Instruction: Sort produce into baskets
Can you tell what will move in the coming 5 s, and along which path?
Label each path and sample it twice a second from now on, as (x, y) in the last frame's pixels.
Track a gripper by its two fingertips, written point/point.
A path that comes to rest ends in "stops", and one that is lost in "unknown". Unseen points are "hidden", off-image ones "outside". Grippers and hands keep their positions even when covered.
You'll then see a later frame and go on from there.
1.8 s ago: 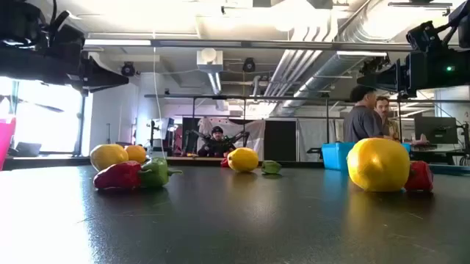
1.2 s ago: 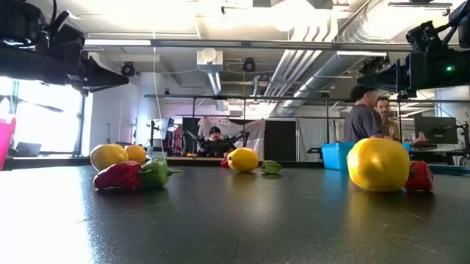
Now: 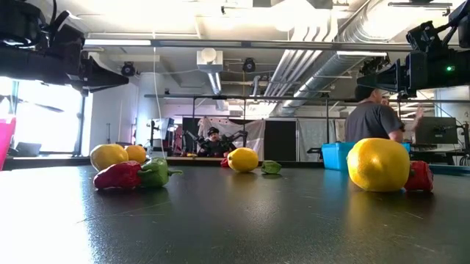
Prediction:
right gripper: (357, 81)/(358, 82) (357, 80)/(358, 81) (357, 77)/(358, 78) (358, 62)/(360, 70) (350, 72)/(352, 74) (344, 89)/(347, 91) (369, 96)/(364, 95) (385, 121)/(375, 117) (391, 154)/(378, 149) (385, 166)/(370, 159) (384, 175)/(370, 169)

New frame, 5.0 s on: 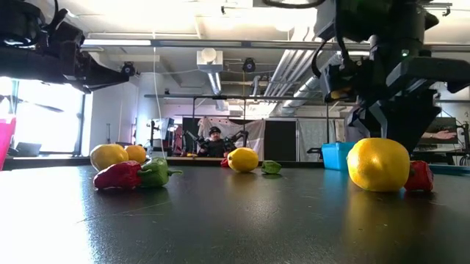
left gripper: (129, 78)/(128, 79) (129, 70)/(128, 72) (128, 66)/(127, 67) (128, 67)/(128, 69) (128, 68)/(128, 69) (128, 68)/(128, 70) (128, 70)/(128, 71) (129, 74)/(128, 75) (130, 82)/(130, 83) stops
right gripper: (384, 175)/(370, 169) (396, 142)/(384, 138) (424, 99)/(414, 98) outside outside outside outside outside (452, 88)/(449, 87) (324, 95)/(322, 94) (256, 130)/(253, 129)

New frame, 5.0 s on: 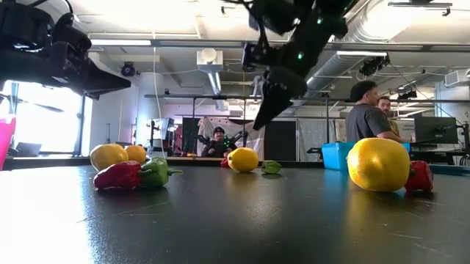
yellow lemon: (243, 160) (243, 160) (243, 160) (252, 152) (275, 134) (298, 115) (311, 104) hidden hidden hidden hidden
left gripper: (131, 84)/(130, 85) (131, 84)/(130, 86) (131, 85)/(130, 86) (131, 86)/(130, 88) (131, 89)/(130, 91) stops
right gripper: (256, 130)/(253, 129) (254, 139)/(250, 135) (254, 149)/(243, 146) (262, 148)/(248, 146) (282, 131)/(273, 130) (303, 115)/(297, 113) (319, 113)/(317, 111) (330, 133)/(328, 131) (341, 153)/(339, 151) (343, 158)/(340, 156) (342, 159)/(338, 157)

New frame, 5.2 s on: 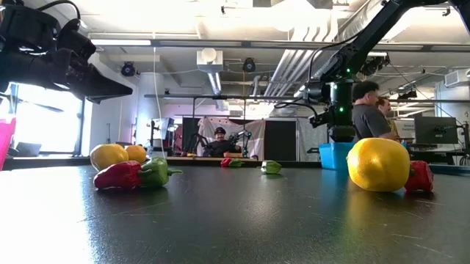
left gripper: (132, 91)/(131, 92) (133, 90)/(132, 92) (134, 86)/(133, 88) (142, 74)/(141, 75) (150, 81)/(150, 81) (124, 104)/(128, 103) (116, 134)/(128, 132) (107, 152)/(124, 150) (107, 155)/(122, 154) (109, 158)/(120, 157) (111, 160)/(118, 159)
right gripper: (342, 160)/(337, 157) (337, 143)/(335, 140) (327, 125)/(328, 123) (301, 104)/(303, 104) (283, 92)/(283, 93) (277, 93)/(278, 94) stops

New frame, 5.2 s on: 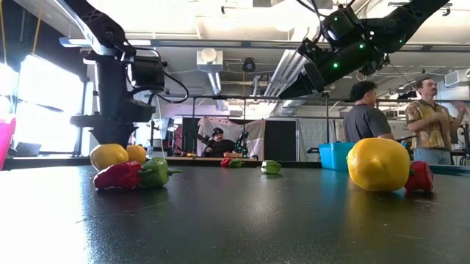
small red pepper: hidden (117, 135) (92, 87) hidden hidden hidden hidden hidden hidden hidden hidden
left gripper: (112, 160)/(117, 159) (112, 136)/(117, 135) (87, 89)/(94, 87) outside outside outside outside outside outside outside outside
right gripper: (279, 96)/(280, 97) (279, 96)/(280, 97) (278, 95)/(279, 95) (271, 96)/(271, 97) (269, 94)/(270, 95) (270, 96)/(271, 97) stops

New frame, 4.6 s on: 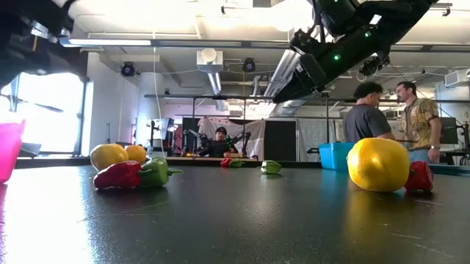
left gripper: outside outside (141, 63)/(125, 73) (159, 59)/(140, 73) (162, 75)/(161, 77) (162, 82)/(161, 84) (162, 84)/(161, 86) (161, 87)/(160, 88) (161, 89)/(160, 91) (160, 91)/(159, 93) (160, 93)/(159, 95)
right gripper: (273, 100)/(274, 101) (272, 98)/(272, 99) (271, 98)/(272, 98) (273, 101)/(274, 102) (273, 102)/(274, 103) (238, 113)/(240, 117) (189, 126)/(196, 130) (176, 147)/(183, 148) (170, 163)/(177, 161) (162, 170)/(169, 166) (159, 171)/(166, 167)

